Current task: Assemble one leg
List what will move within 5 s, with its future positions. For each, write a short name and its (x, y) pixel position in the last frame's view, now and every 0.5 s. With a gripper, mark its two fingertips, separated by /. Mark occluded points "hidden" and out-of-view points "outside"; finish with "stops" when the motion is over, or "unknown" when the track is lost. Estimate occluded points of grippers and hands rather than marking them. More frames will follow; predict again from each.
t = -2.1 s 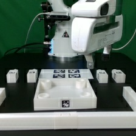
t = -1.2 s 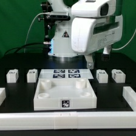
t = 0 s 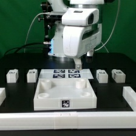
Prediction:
white square tabletop: (65, 93) (65, 93) (65, 93) (65, 93) (65, 93) (65, 93) (66, 94) (67, 94) (71, 95) (85, 99) (98, 103)
gripper: (80, 69)/(88, 63) (77, 73)/(79, 66) (71, 76)/(72, 68) (71, 80)/(67, 72) (69, 87)/(66, 78) (69, 87)/(66, 79) (67, 83)/(67, 82) (67, 83)/(67, 82) (72, 84)/(72, 83) (86, 88)/(85, 87) (99, 91)/(99, 90)

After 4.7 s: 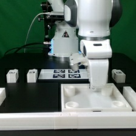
white square tabletop: (93, 102) (101, 103) stops
gripper: (93, 90)/(93, 89) (101, 91)/(100, 90) (101, 94)/(98, 86) (100, 85)/(96, 76) (98, 80)/(95, 73) (95, 80)/(98, 73) (96, 78)/(112, 73) (103, 76)/(122, 73) (116, 74)/(134, 72) (111, 73)/(129, 72) (112, 74)/(131, 74)

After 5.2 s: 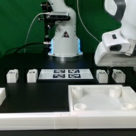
white table leg with tags: (119, 76) (119, 76) (119, 76) (119, 76) (119, 76) (119, 76) (119, 76) (119, 76) (118, 71) (116, 59) (118, 59)
gripper: (113, 74)/(131, 74) (116, 74)/(133, 73) (115, 74)/(132, 73) (112, 72)/(129, 71) (112, 73)/(129, 73) (112, 76)/(128, 75) (112, 77)/(128, 76) (116, 76)/(123, 76) (116, 74)/(123, 74) (113, 58)/(121, 58) (115, 59)/(123, 59)

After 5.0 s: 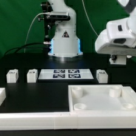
white table leg with tags: (118, 59) (120, 58) (119, 61) (118, 64) (122, 66) (122, 66) (121, 66) (119, 66) (119, 68) (126, 72) (125, 75)
gripper: (115, 59)/(123, 59) (118, 56)/(127, 56) (109, 59)/(118, 58) (112, 62)/(122, 61) (114, 63)/(124, 62) (114, 63)/(124, 62) (116, 64)/(125, 63) (114, 62)/(124, 60) (112, 63)/(122, 62) (120, 67)/(131, 66) (119, 71)/(130, 69)

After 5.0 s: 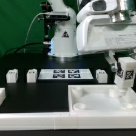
white table leg with tags: (125, 75) (129, 78) (130, 86) (129, 90) (129, 93) stops
gripper: (119, 71)/(130, 69) (123, 74)/(135, 72) (125, 83)/(135, 81) (124, 86)/(134, 84) (123, 89)/(134, 87) (123, 89)/(134, 88) (119, 89)/outside (118, 85)/outside (118, 82)/outside (119, 80)/outside (120, 84)/outside

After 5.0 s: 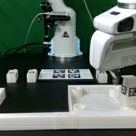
gripper: (120, 84)/outside (119, 89)/outside (124, 87)/outside (124, 86)/outside (124, 85)/outside (127, 84)/outside (124, 82)/outside (120, 84)/outside (121, 88)/outside (123, 90)/outside (126, 89)/(135, 86)

